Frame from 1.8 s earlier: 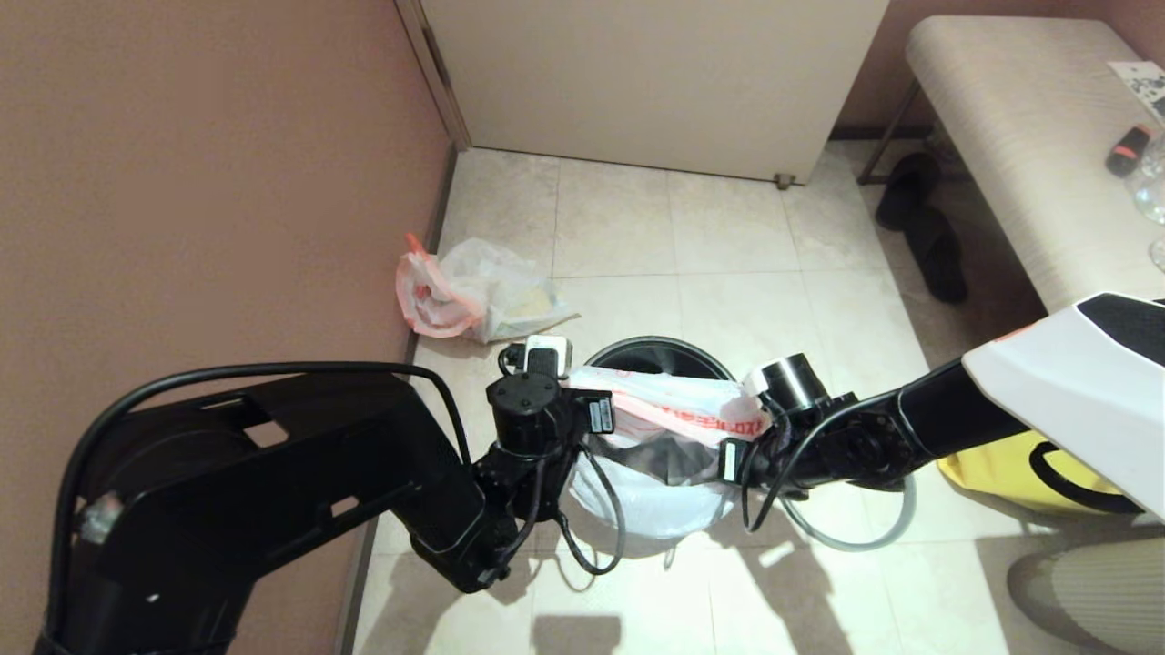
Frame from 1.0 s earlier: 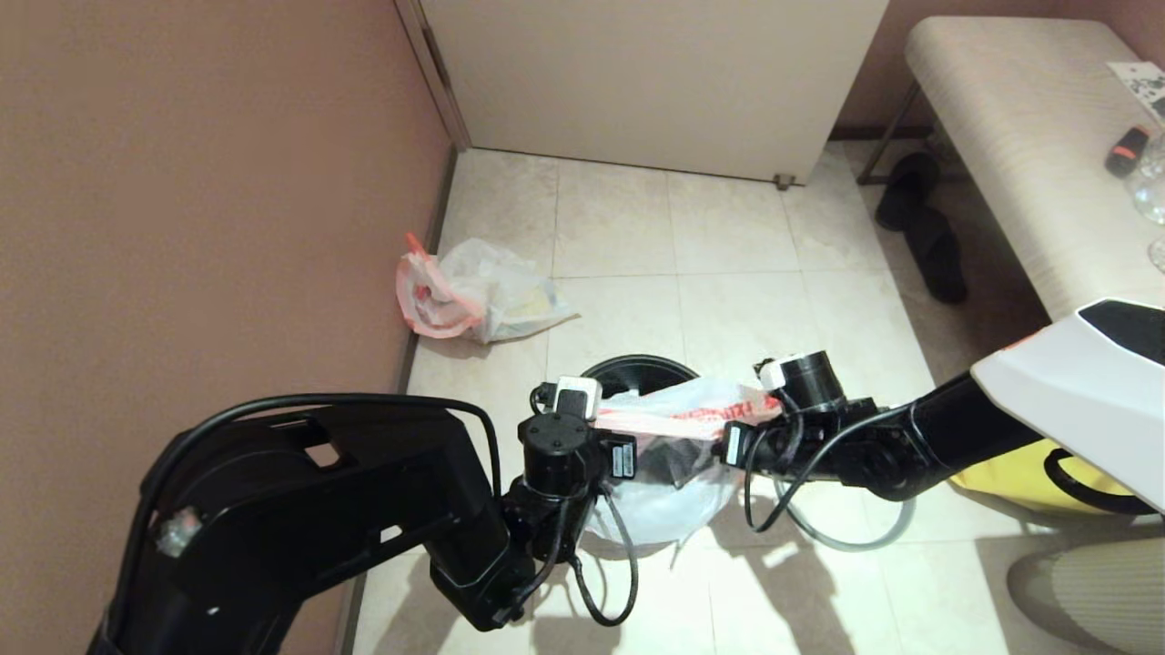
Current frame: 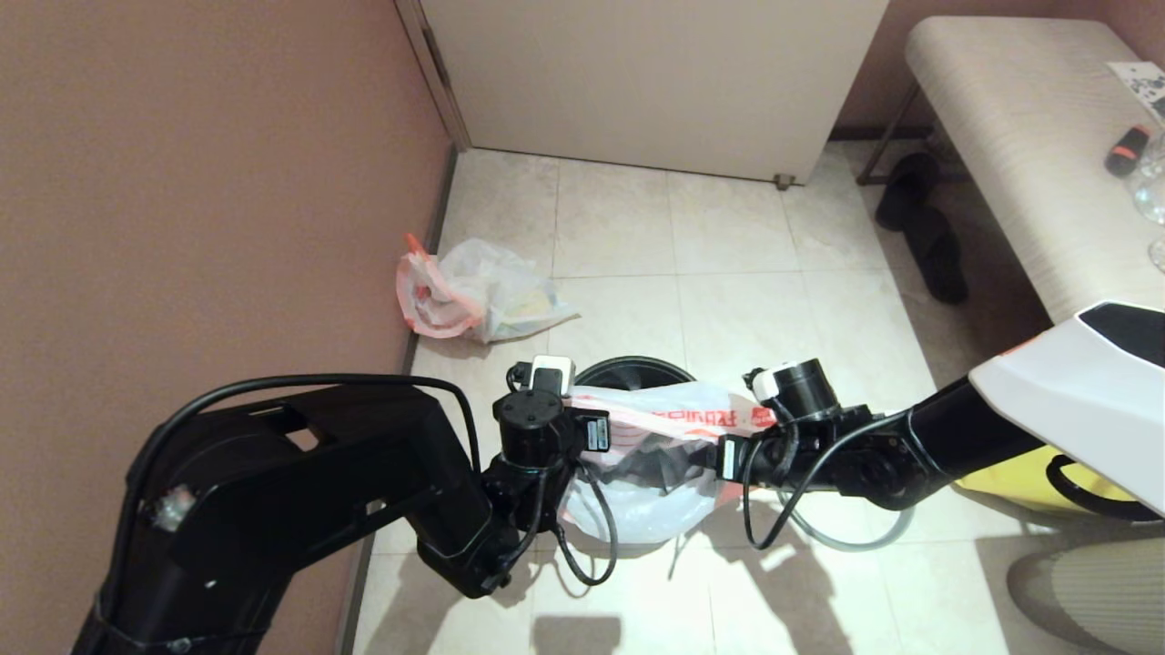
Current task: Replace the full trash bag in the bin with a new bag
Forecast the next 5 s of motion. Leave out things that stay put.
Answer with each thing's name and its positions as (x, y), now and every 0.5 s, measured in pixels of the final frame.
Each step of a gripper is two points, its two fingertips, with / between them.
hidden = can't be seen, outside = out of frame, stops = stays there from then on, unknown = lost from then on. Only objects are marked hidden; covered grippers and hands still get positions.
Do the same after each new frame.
robot's left gripper: (577, 391)/(578, 391) (563, 381)/(564, 382) (547, 377)/(548, 377) (546, 378)/(547, 378) (545, 397)/(546, 397) (547, 411)/(548, 411) (553, 414)/(554, 414) (569, 418)/(570, 418) (572, 428)/(573, 428) stops
robot's right gripper: (692, 458)/(752, 469) (685, 463)/(749, 473) (684, 467)/(749, 477) (683, 468)/(749, 478) (685, 470)/(751, 480) (685, 469)/(752, 479) (686, 469)/(752, 480) (686, 461)/(751, 473) (681, 468)/(746, 476) (701, 480)/(776, 475) (743, 522)/(782, 516)

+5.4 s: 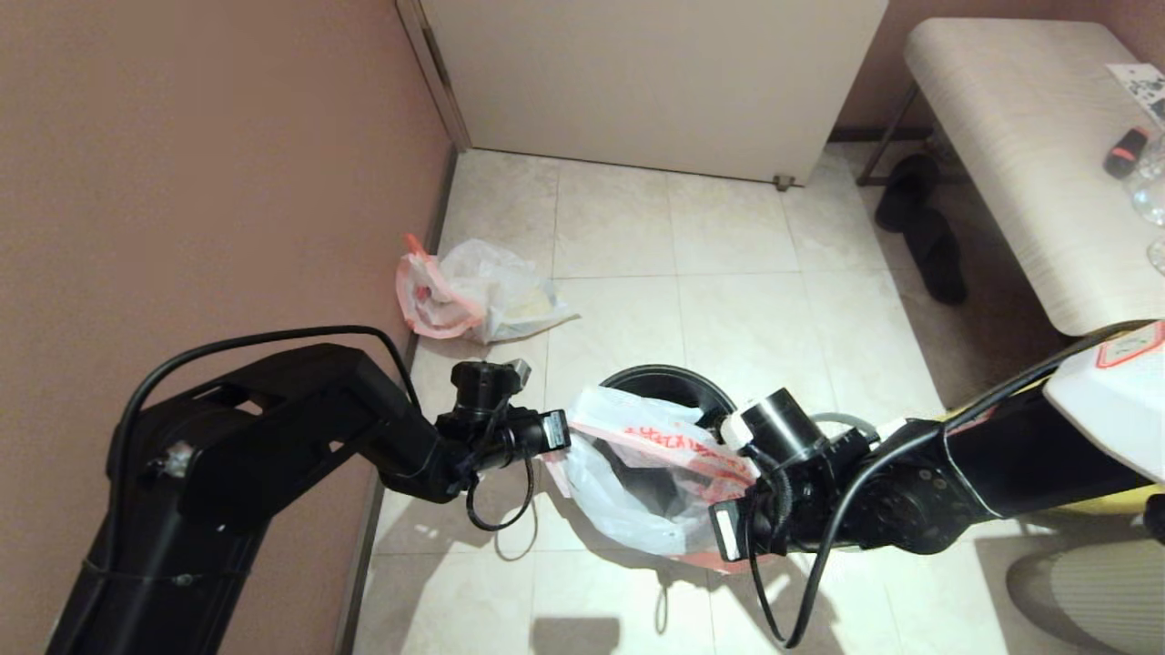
robot's right gripper: (732, 526)/(733, 526) (731, 486)/(732, 485) (742, 417)/(744, 417) (764, 389)/(765, 389) (770, 408)/(771, 408) (766, 447)/(767, 447) (767, 467)/(768, 467) (749, 493)/(750, 492) (767, 487)/(769, 487) (765, 491)/(767, 491) (749, 467)/(750, 467)

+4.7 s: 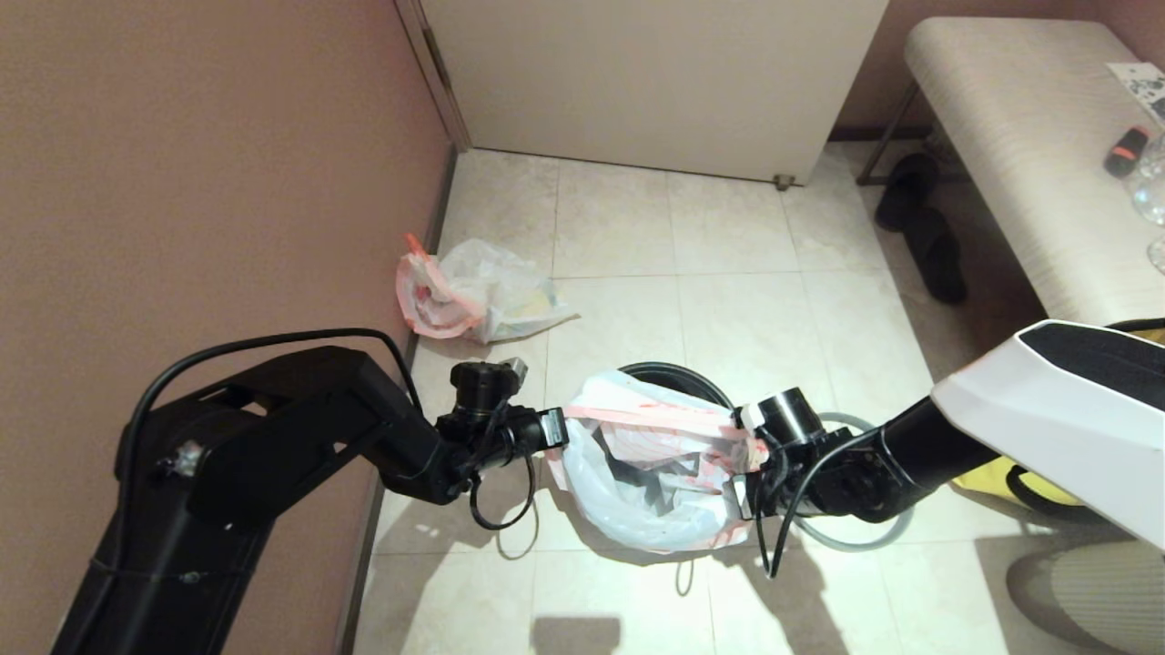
white plastic bag with red print: (653, 464) (653, 457) (651, 450) (648, 442) (643, 426) (643, 421) (641, 470) (641, 516) (642, 528) stops
black round trash bin: (653, 466) (652, 463) (651, 459) (648, 451) (643, 435) (643, 432) (641, 481) (641, 525) (642, 535) stops
robot's left gripper: (564, 422)/(565, 422) (564, 422)/(564, 422) (561, 411)/(562, 410) (558, 402)/(559, 401) (547, 388)/(548, 387) (547, 388)/(548, 387) (561, 412)/(562, 411) (560, 449)/(561, 449) (562, 438)/(562, 438) (565, 432)/(566, 432) (564, 429)/(565, 429)
robot's right gripper: (755, 490)/(756, 490) (754, 432)/(755, 432) (755, 392)/(756, 392) (741, 386)/(742, 386) (727, 354)/(728, 354) (721, 345)/(722, 345) (701, 390)/(702, 390) (717, 454)/(719, 454) (713, 431)/(715, 431) (692, 452)/(693, 452) (658, 469)/(659, 468)

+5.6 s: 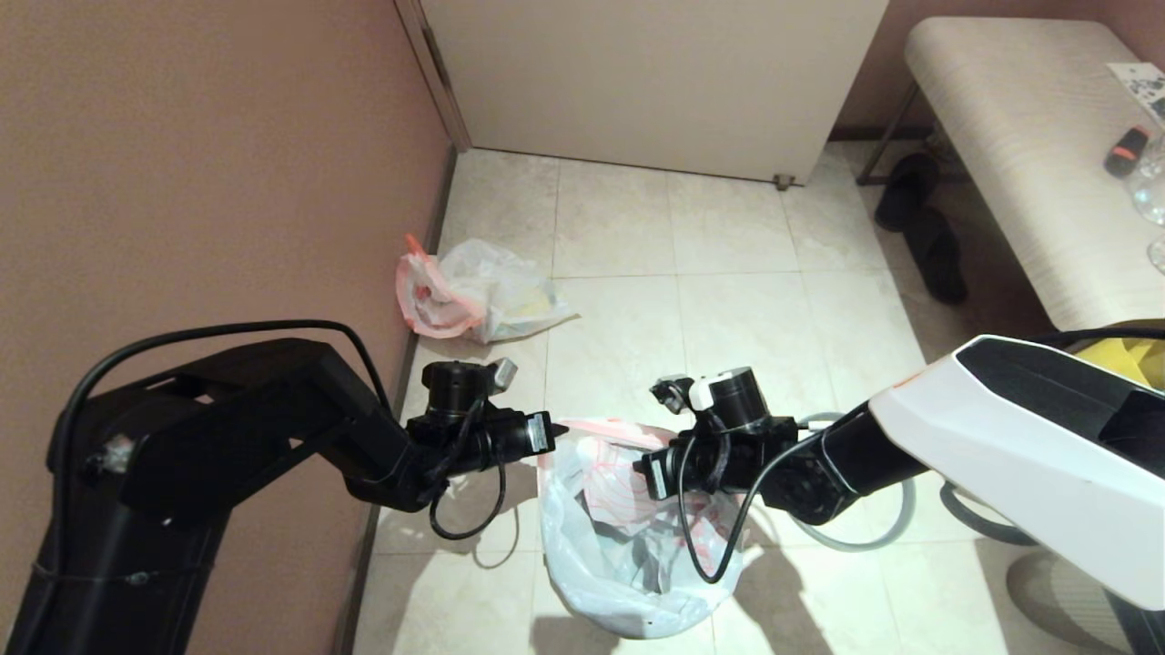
robot's left gripper: (563, 428)/(564, 428) (562, 426)/(563, 426) (563, 427)/(563, 427) (562, 427)/(563, 427) (560, 440)/(561, 440) (560, 430)/(561, 430) (557, 421)/(558, 421) (553, 410)/(554, 410) (536, 396)/(536, 396) (523, 391)/(524, 390) (513, 374)/(514, 374)
robot's right gripper: (636, 464)/(637, 463) (650, 430)/(651, 430) (657, 414)/(658, 414) (665, 422)/(666, 422) (675, 438)/(676, 438) (682, 419)/(683, 419) (674, 466)/(675, 466) (659, 538)/(678, 529) (636, 559)/(678, 523) (647, 533)/(648, 532) (660, 529)/(661, 528)

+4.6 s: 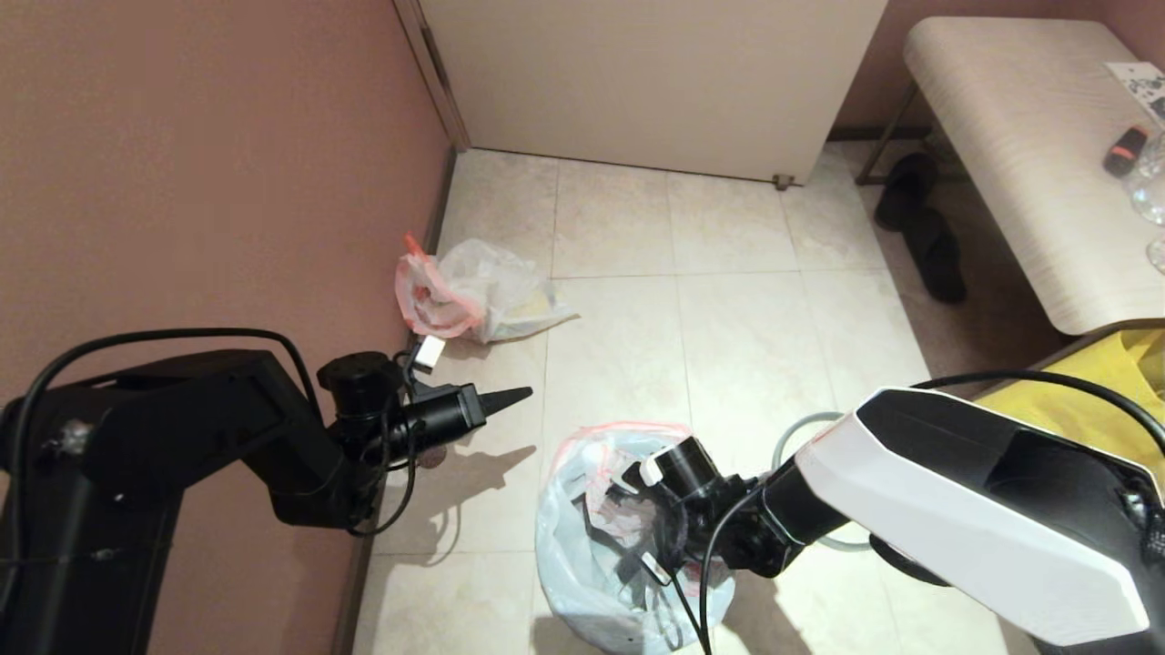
white plastic bag with red print: (635, 539) (646, 535) (673, 526) (702, 517) (655, 535) stops
black round trash bin: (637, 546) (644, 542) (666, 535) (690, 528) (653, 542) stops
robot's left gripper: (523, 389)/(523, 389) (512, 375)/(512, 375) (517, 383)/(517, 383) (520, 386)/(521, 386) (520, 386)/(520, 386) (520, 387)/(521, 386) (506, 390)/(507, 389) (481, 383)/(481, 383) (486, 489)/(487, 489) (498, 483)/(498, 483) (505, 489)/(505, 489)
robot's right gripper: (649, 534)/(649, 533) (665, 530)/(665, 529) (705, 537)/(706, 536) (742, 521)/(742, 520) (699, 572)/(700, 570) (676, 575)/(677, 574) (671, 579)/(672, 578) (665, 515)/(666, 514) (763, 466)/(765, 465) (882, 443)/(884, 443) (921, 462)/(923, 462)

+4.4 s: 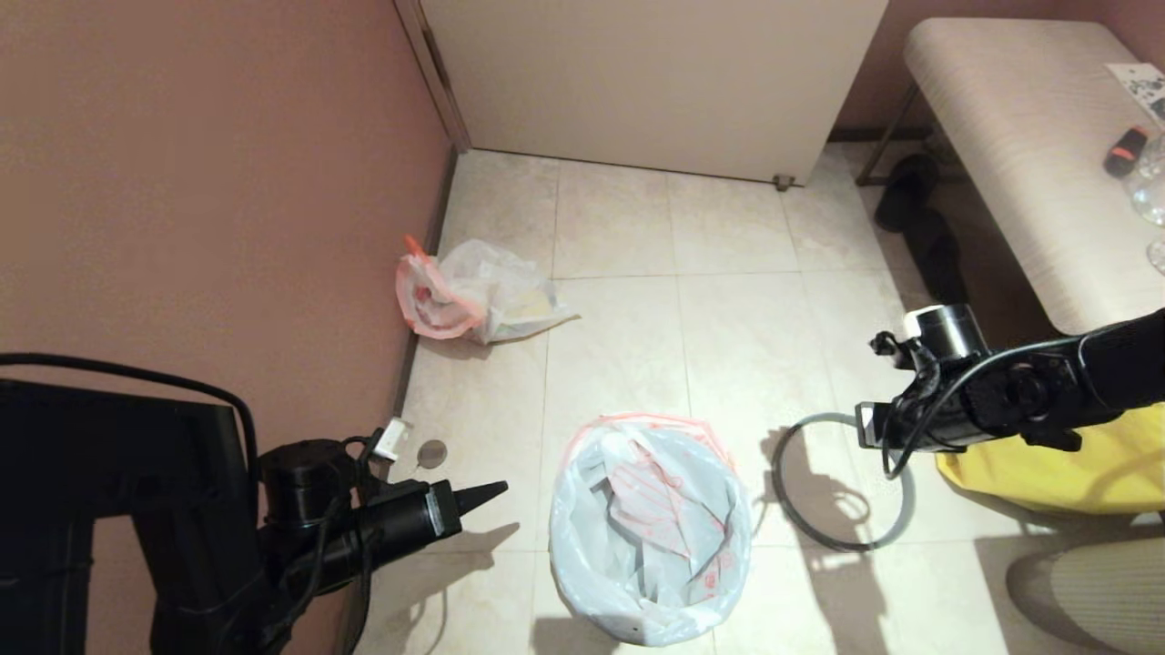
gray plastic ring: (843, 482) (841, 481) (840, 481) (837, 480) (834, 478) (831, 477) (835, 480) (830, 492) (789, 412) (720, 381) (653, 428)
robot's left gripper: (498, 486)/(499, 486) (504, 488)/(504, 488) (509, 494)/(509, 493) (510, 496)/(511, 496) (512, 497)/(513, 497) (511, 497)/(512, 497) (511, 497)/(512, 497) (512, 496)/(513, 496) (510, 514)/(511, 514) stops
robot's right gripper: (872, 436)/(874, 436) (907, 452)/(908, 452) (929, 497)/(961, 501) (910, 499)/(959, 509) (898, 484)/(953, 498) (878, 493)/(934, 505) (885, 521)/(908, 526) (897, 513)/(903, 514) (899, 403)/(906, 405) (804, 359)/(812, 359) (735, 412)/(742, 412)

